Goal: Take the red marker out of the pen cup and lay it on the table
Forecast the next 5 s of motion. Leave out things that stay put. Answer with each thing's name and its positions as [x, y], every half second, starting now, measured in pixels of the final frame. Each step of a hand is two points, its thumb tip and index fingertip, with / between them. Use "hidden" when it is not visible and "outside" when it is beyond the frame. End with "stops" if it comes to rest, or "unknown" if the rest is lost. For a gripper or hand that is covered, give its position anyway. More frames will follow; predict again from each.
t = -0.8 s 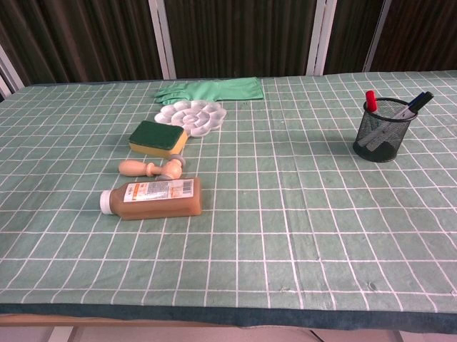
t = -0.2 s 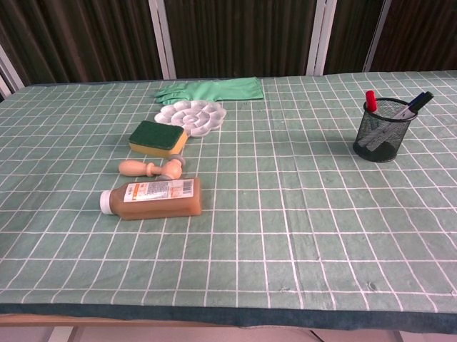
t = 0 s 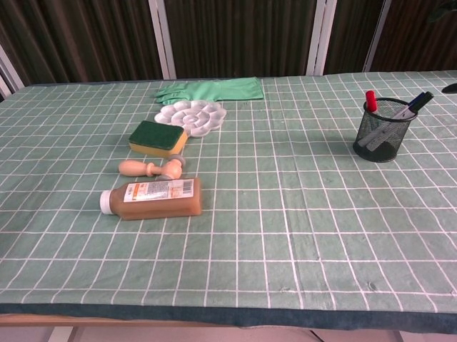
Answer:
red-capped marker: [373, 120] [373, 120] [373, 120] [373, 119] [372, 115] [365, 94] [341, 72] [335, 145] [343, 152] [342, 169] [341, 182]
five-fingered robot hand: [443, 90]/[430, 20] [387, 101]/[382, 74] [373, 105]/[369, 87] [370, 103]/[368, 91] [369, 99]/[368, 90] [365, 77]/[364, 65] [348, 53]/[346, 37] [334, 133]/[328, 123] [326, 147]/[321, 135] [364, 140]/[348, 104] [395, 135]/[370, 79]

